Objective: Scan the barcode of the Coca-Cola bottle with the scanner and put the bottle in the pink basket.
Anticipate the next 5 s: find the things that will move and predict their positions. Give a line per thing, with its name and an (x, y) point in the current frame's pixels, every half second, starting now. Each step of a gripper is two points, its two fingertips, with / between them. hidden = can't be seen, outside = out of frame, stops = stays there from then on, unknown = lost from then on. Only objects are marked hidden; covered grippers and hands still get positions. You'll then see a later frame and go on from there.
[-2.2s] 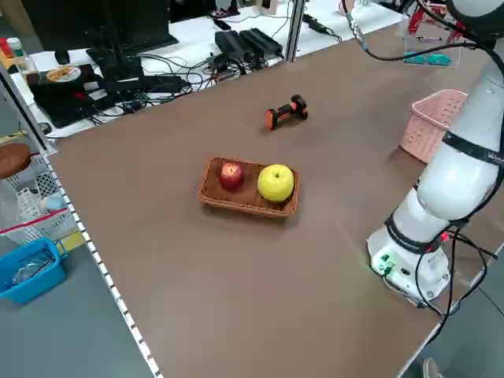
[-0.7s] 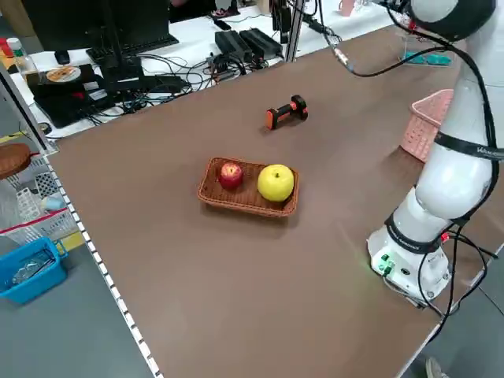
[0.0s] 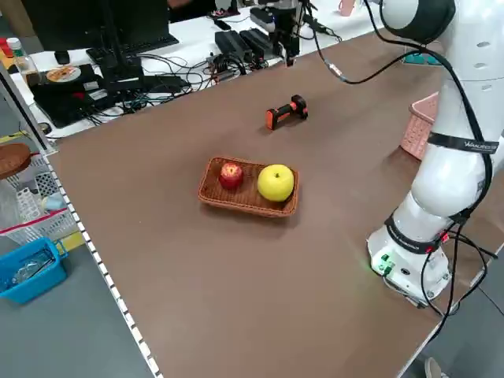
robot's left gripper: (276, 54)/(289, 65) (280, 76)/(293, 88) (281, 92)/(294, 105) (283, 101)/(295, 114) (283, 106)/(296, 119) (281, 107)/(294, 120) (281, 109)/(294, 122) (282, 110)/(294, 124) (284, 115)/(291, 123) (286, 119)/(288, 122) (285, 116)/(286, 117)
robot's right gripper: (427, 3)/(420, 7) (425, 6)/(419, 10) (424, 6)/(419, 9) (422, 7)/(418, 10) (421, 9)/(418, 11) (421, 11)/(418, 12) (421, 10)/(418, 12) (420, 10)/(418, 12) (422, 6)/(420, 8) outside outside

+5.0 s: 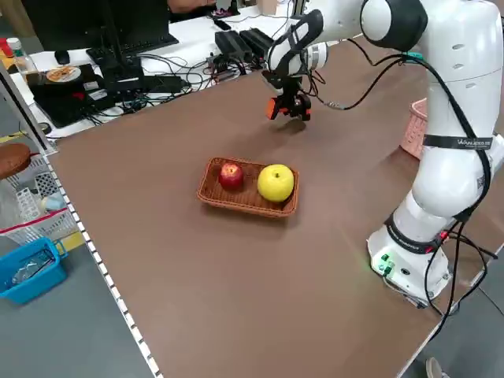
black and orange barcode scanner: (289, 106) (293, 94) (296, 82) (304, 70) (313, 61) (320, 58) stops
red Coca-Cola bottle: hidden hidden hidden hidden (370, 54) (365, 57) (362, 58) (360, 58) (359, 57) stops
robot's left gripper: (285, 116)/(286, 117) (286, 113)/(287, 114) (292, 93)/(293, 94) (301, 78)/(302, 80) (310, 67)/(311, 68) (316, 66)/(317, 67) stops
robot's right gripper: outside (419, 4)/(416, 3) (405, 12)/(402, 9) (393, 29)/(389, 25) (383, 41)/(379, 37) (377, 45)/(374, 41) (373, 51)/(369, 46) (372, 47)/(368, 43) (370, 43)/(366, 39) stops

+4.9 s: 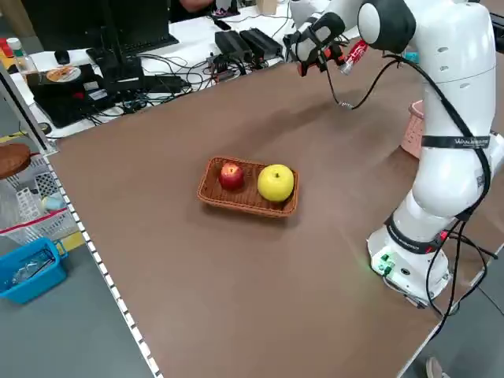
black and orange barcode scanner: (321, 57) (321, 57) (320, 56) (314, 62) (300, 77) (286, 92) (283, 105) (284, 110) stops
red Coca-Cola bottle: (356, 54) (362, 52) (369, 50) (373, 49) hidden hidden hidden hidden hidden hidden hidden
robot's left gripper: (318, 65)/(319, 66) (318, 65)/(319, 66) (318, 64)/(319, 66) (312, 67)/(313, 68) (290, 93)/(291, 94) (281, 100)/(283, 101) (279, 115)/(280, 116) (282, 117)/(283, 118) (283, 118)/(284, 120) (284, 120)/(285, 121) (282, 117)/(286, 123)
robot's right gripper: (369, 42)/(365, 37) (368, 39)/(365, 34) (372, 40)/(368, 35) (401, 25)/(398, 21) (447, 15)/(445, 12) (467, 44)/(465, 43) (468, 66)/(466, 67) (448, 79)/(446, 80) (447, 90)/(444, 92) (439, 100)/(437, 103) (438, 101)/(436, 104)

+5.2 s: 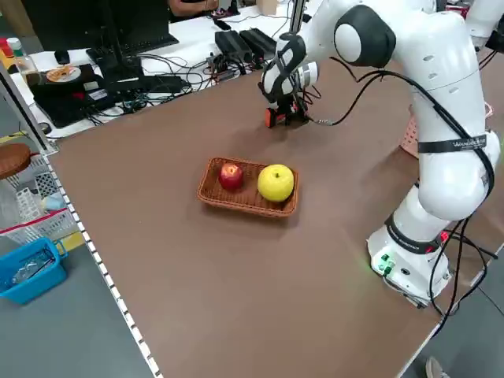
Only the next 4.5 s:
robot's left gripper: (281, 116)/(287, 124) (280, 109)/(289, 123) (272, 94)/(280, 109) (257, 79)/(254, 94) (238, 71)/(223, 85) (244, 38)/(225, 50) (270, 7)/(249, 16) (278, 8)/(260, 18) stops
robot's right gripper: (439, 99)/(435, 103) (444, 82)/(438, 87) (449, 22)/(443, 28) outside outside outside stops

